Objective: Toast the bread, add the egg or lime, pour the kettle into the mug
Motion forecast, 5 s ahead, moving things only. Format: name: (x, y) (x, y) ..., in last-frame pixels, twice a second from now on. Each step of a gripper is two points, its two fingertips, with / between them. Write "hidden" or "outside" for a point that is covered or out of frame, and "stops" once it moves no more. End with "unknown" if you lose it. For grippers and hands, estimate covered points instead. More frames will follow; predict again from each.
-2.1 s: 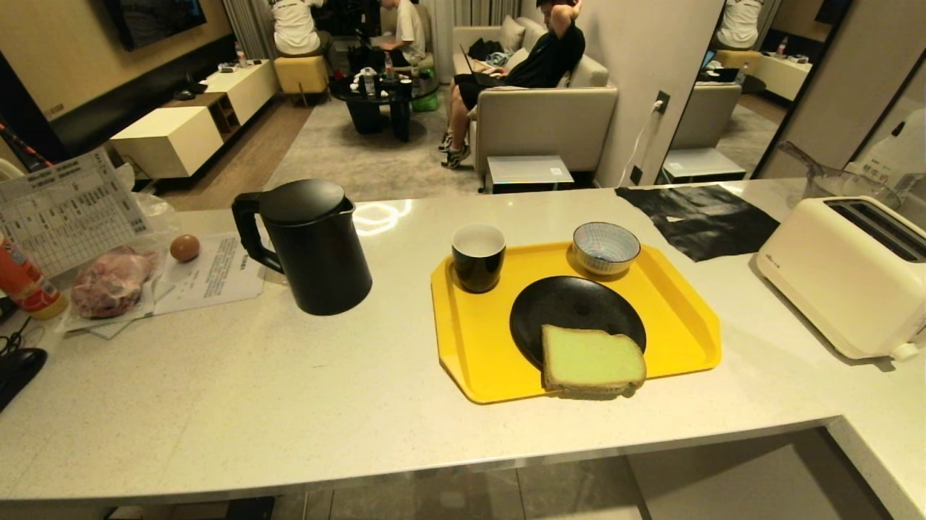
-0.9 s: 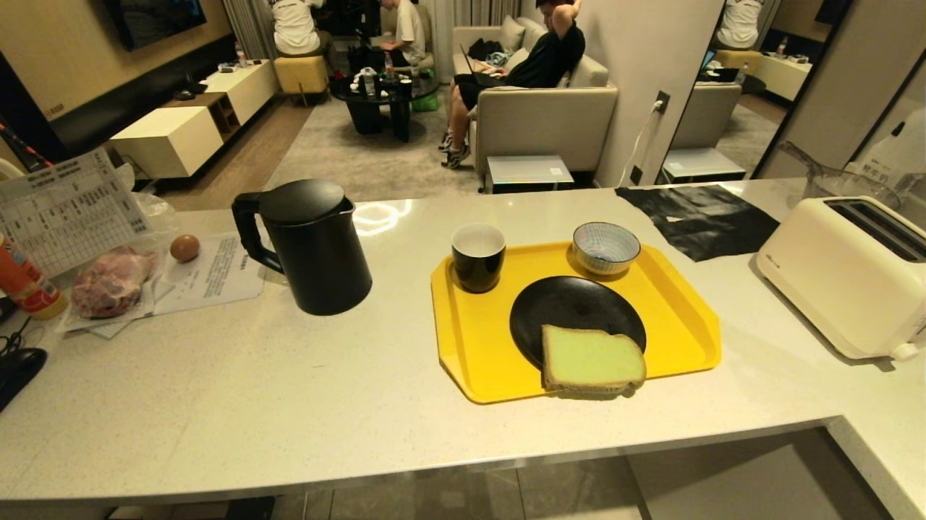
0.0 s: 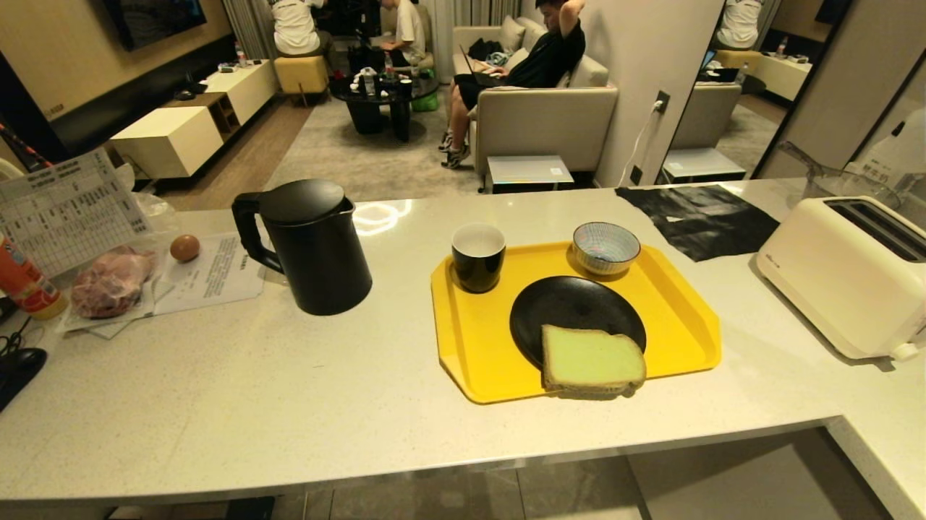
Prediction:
robot's right gripper: outside outside outside outside outside outside (855, 411)/(856, 411) (782, 401)/(783, 402) (744, 388)/(745, 389) (699, 379)/(724, 397) (667, 364)/(705, 396)

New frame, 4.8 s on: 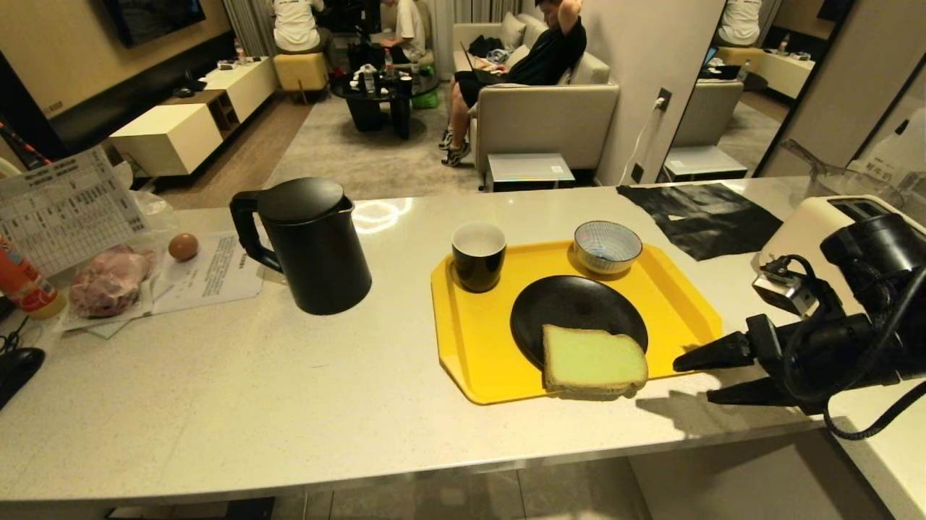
slice of green bread: (593, 361) (593, 361) (593, 361) (593, 361) (593, 361) (593, 361) (593, 361) (593, 361) (593, 360) (588, 353) (602, 344)
robot's right gripper: (676, 364)/(710, 393) (655, 360)/(696, 394) (631, 353)/(674, 385) (622, 351)/(667, 381) (618, 355)/(661, 387) (606, 363)/(650, 394) (601, 353)/(642, 386) (594, 346)/(633, 382) (601, 356)/(626, 379) (613, 369)/(614, 370) (625, 359)/(626, 360)

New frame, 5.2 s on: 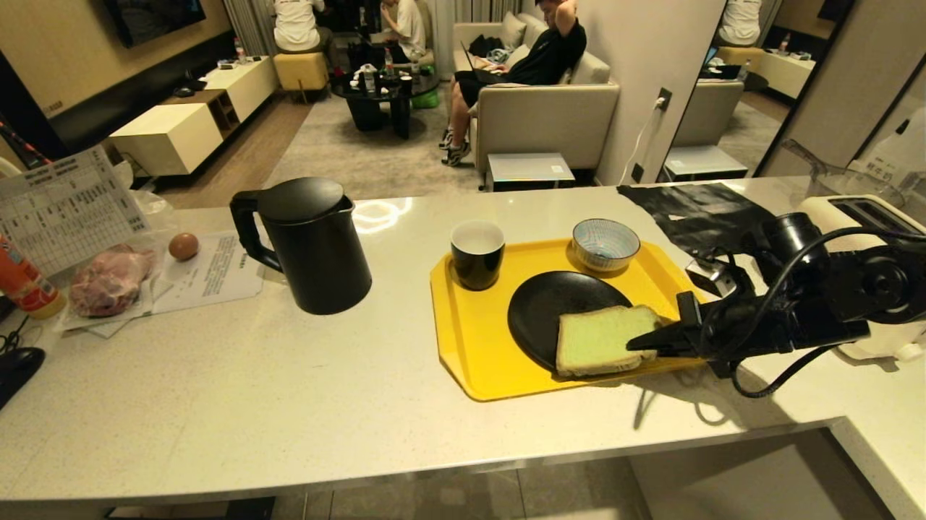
slice of green bread: (608, 341) (659, 276) (761, 156) (832, 93) (895, 62) (920, 100) (919, 124) (917, 112) stops
robot's right gripper: (633, 347)/(634, 348) (683, 284)/(684, 285) (782, 168)/(784, 169) (858, 100)/(860, 100) (920, 78)/(924, 78) outside outside outside outside outside outside

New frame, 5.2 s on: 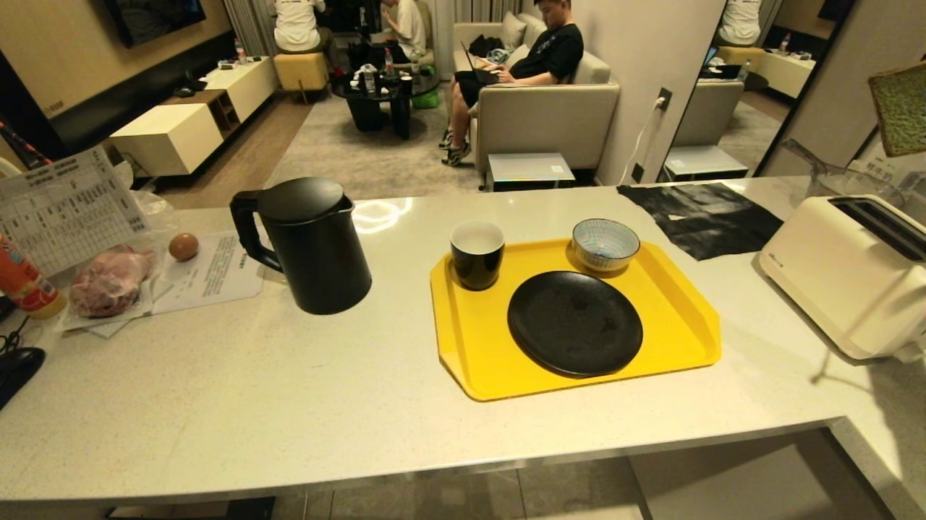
slice of green bread: (919, 110) (917, 110) (917, 111) (918, 111) (918, 110) (904, 94) (848, 79) (803, 57) (744, 87) (735, 98) (737, 99)
robot's right gripper: outside outside outside outside outside outside (880, 93)/(883, 92) (825, 71)/(828, 70) (766, 101)/(769, 100) (753, 112)/(756, 111) (760, 111)/(762, 110)

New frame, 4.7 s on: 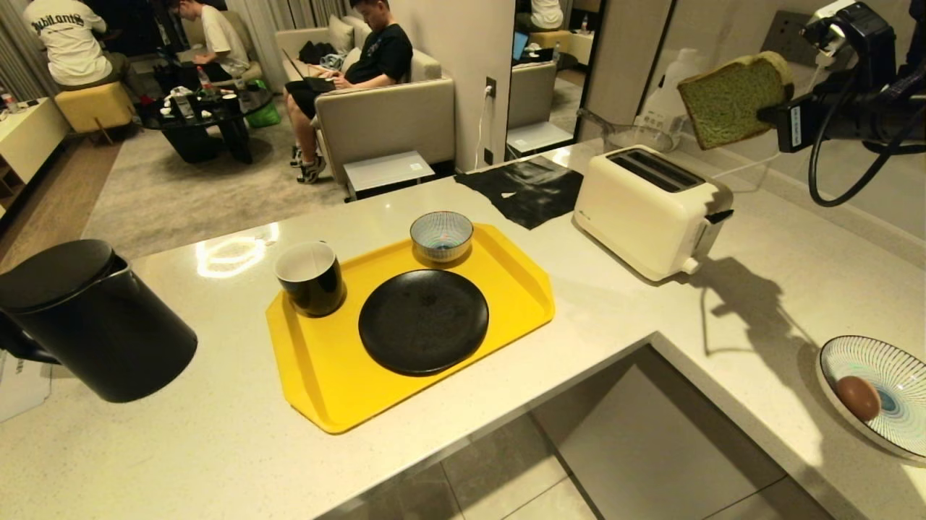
slice of green bread: (735, 101) (739, 97) (747, 90) (751, 84) (748, 92) (738, 97) (725, 95) (717, 101) (718, 106) (725, 111) (728, 106)
robot's right gripper: (757, 112)/(760, 111) (765, 108)/(767, 107) (775, 101)/(777, 99) (778, 96)/(781, 95) (775, 106)/(777, 105) (753, 106)/(756, 105) (749, 99)/(751, 98) (741, 112)/(743, 111) (740, 118)/(742, 117) (751, 123)/(754, 122) (753, 116)/(755, 115)

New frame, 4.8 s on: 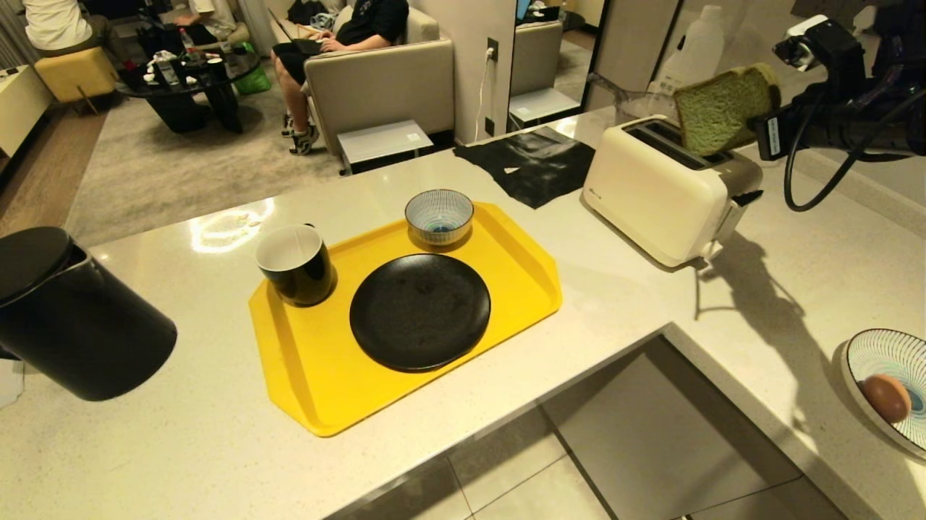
slice of green bread: (726, 111) (730, 99) (735, 97) (739, 95) (739, 97) (738, 101) (735, 105) (733, 105) (731, 105) (728, 107) (724, 109)
robot's right gripper: (752, 121)/(755, 120) (757, 110)/(760, 109) (757, 101)/(760, 100) (755, 113)/(758, 112) (766, 102)/(769, 101) (765, 113)/(768, 112) (756, 122)/(759, 121) (754, 121)/(756, 120) (755, 120)/(758, 119) (752, 119)/(754, 118) (750, 125)/(752, 124)

